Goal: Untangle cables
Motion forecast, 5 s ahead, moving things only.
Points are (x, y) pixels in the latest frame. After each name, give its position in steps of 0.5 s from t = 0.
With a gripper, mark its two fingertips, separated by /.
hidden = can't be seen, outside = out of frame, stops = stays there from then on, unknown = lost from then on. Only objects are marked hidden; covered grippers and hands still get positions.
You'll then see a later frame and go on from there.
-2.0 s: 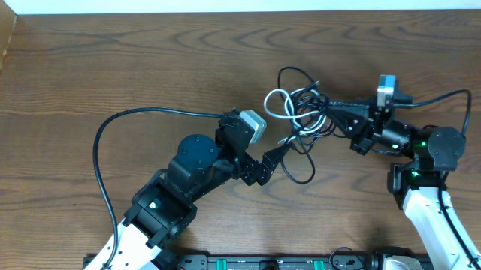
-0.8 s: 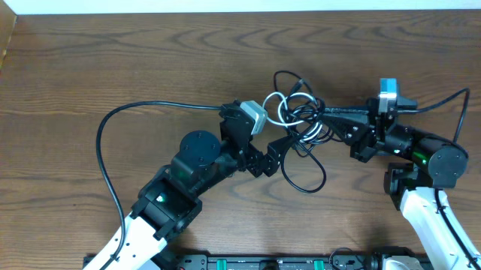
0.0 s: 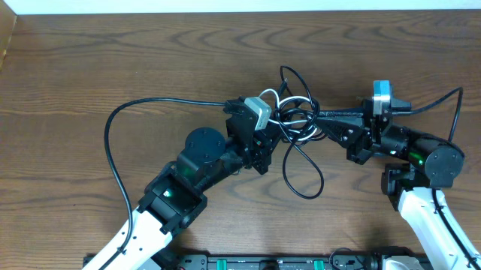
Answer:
black cable: (300, 127) (303, 124) (305, 124) (311, 116) (319, 113) (319, 113) (319, 115) (319, 117) (319, 119) stops
white cable: (289, 116) (289, 111) (291, 111) (294, 110) (299, 107) (299, 107) (300, 109) (300, 111) stops
robot's left gripper: (287, 120)/(288, 122) (288, 115)/(290, 117) (292, 117)/(293, 118) (292, 115)/(301, 122) (294, 117)/(302, 124) (296, 119)/(297, 120) (293, 116)/(300, 121) (294, 116)/(295, 117) (296, 130)/(298, 131) (288, 139)/(289, 141) (252, 121)/(253, 122)
robot's right gripper: (315, 118)/(315, 118) (311, 128)/(314, 106) (310, 127)/(313, 107) (308, 119)/(308, 119) (315, 115)/(315, 115) (315, 116)/(315, 116) (313, 118)/(313, 118) (312, 118)/(312, 118) (318, 120)/(318, 120) (317, 123)/(317, 123) (321, 117)/(321, 117)

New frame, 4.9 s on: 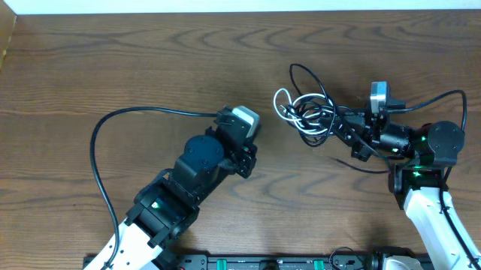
robot's left gripper: (256, 124)/(258, 125) (256, 124)/(258, 125) (278, 128)/(290, 141) (288, 122)/(300, 134) (283, 115)/(304, 133) (285, 108)/(308, 129) (298, 118)/(299, 119) (300, 122)/(306, 129) (304, 128)/(305, 130) stops

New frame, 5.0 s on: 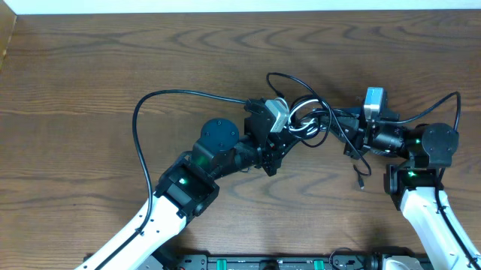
black cable: (316, 120) (319, 126) (325, 118) (329, 112) (330, 110) (328, 110) (326, 110) (326, 110) (323, 112) (322, 115) (326, 112)
white cable: (300, 119) (304, 124) (309, 110) (313, 105) (314, 103) (313, 103) (312, 103) (311, 104) (308, 107) (305, 111) (310, 105)
robot's left gripper: (304, 130)/(305, 132) (306, 136)/(307, 137) (304, 138)/(312, 149) (301, 133)/(310, 144) (297, 114)/(309, 124) (301, 111)/(312, 120) (305, 114)/(310, 118) (306, 115)/(307, 116) (301, 122)/(302, 122) (284, 125)/(285, 126) (256, 117)/(258, 118)
robot's right gripper: (317, 115)/(317, 115) (321, 119)/(321, 119) (330, 109)/(330, 109) (333, 103)/(333, 103) (332, 104)/(332, 104) (328, 106)/(328, 106) (328, 105)/(328, 105) (328, 105)/(328, 105) (328, 108)/(328, 108) (329, 108)/(329, 108) (331, 105)/(331, 105)

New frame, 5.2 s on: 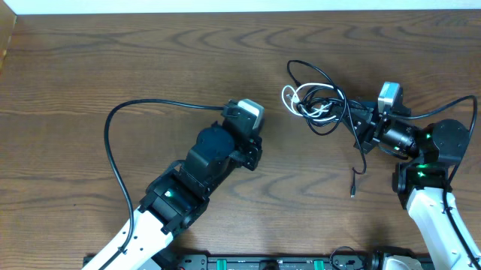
black cable: (328, 111) (328, 111) (328, 111) (328, 111) (328, 111) (328, 111) (327, 111) (324, 115) (321, 120) (321, 120) (324, 113)
white cable: (311, 103) (311, 103) (312, 102) (312, 102) (313, 101) (313, 101) (312, 101) (308, 106) (305, 113) (306, 112) (309, 105)
robot's left gripper: (260, 119)/(263, 120) (275, 118)/(291, 129) (291, 112)/(307, 123) (293, 108)/(310, 119) (298, 108)/(312, 117) (303, 109)/(312, 115) (308, 111)/(310, 112) (304, 120)/(305, 120) (293, 129)/(294, 130) (271, 126)/(283, 133) (268, 124)/(289, 136)

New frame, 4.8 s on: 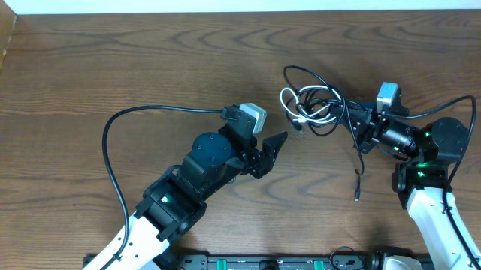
black cable: (324, 113) (324, 113) (324, 113) (324, 114) (323, 115) (323, 116) (315, 119) (314, 118) (315, 117) (314, 119) (316, 124)
white cable: (309, 105) (310, 105) (310, 106) (309, 106) (308, 107) (308, 107) (302, 110) (300, 109) (301, 108) (300, 112) (299, 121)
robot's left gripper: (265, 123)/(286, 134) (274, 122)/(295, 136) (276, 121)/(299, 136) (276, 121)/(300, 136) (276, 122)/(299, 136) (277, 121)/(299, 134) (284, 114)/(306, 126) (292, 118)/(301, 123) (297, 122)/(298, 123) (294, 121)/(296, 122) (283, 123)/(285, 124)
robot's right gripper: (331, 106)/(331, 106) (331, 106)/(331, 106) (330, 106)/(330, 106) (330, 107)/(330, 107) (330, 108)/(330, 108) (329, 109)/(329, 109) (318, 113)/(318, 113) (318, 112)/(318, 112) (319, 111)/(319, 111) (318, 114)/(318, 114) (317, 117)/(317, 117)

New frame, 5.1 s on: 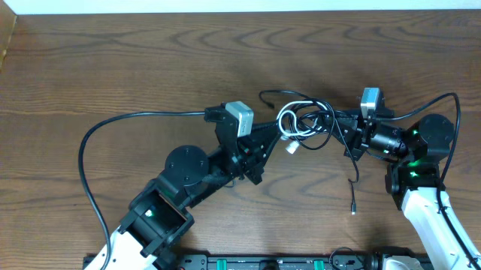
black cable: (316, 125) (316, 121) (314, 120) (309, 121) (303, 128) (299, 133) (298, 137) (292, 137) (279, 132) (285, 132) (294, 137)
white cable: (298, 123) (296, 117) (296, 116) (294, 117) (290, 121) (289, 127) (288, 129) (281, 128) (270, 121) (276, 123) (286, 131)
robot's left gripper: (281, 127)/(282, 127) (249, 132)/(267, 141) (246, 130)/(272, 142) (271, 126)/(294, 142) (277, 120)/(303, 137) (290, 125)/(291, 126) (289, 126)/(291, 127) (283, 131)/(284, 132) (255, 117)/(257, 118) (269, 121)/(271, 122) (291, 138)/(292, 140)
robot's right gripper: (317, 117)/(317, 117) (318, 115)/(318, 115) (319, 113)/(319, 113) (313, 116)/(313, 116) (302, 123)/(302, 123) (298, 128)/(298, 124) (302, 139)/(309, 106) (315, 134)/(324, 102) (316, 134)/(325, 102) (309, 135)/(317, 103) (306, 127)/(320, 104)

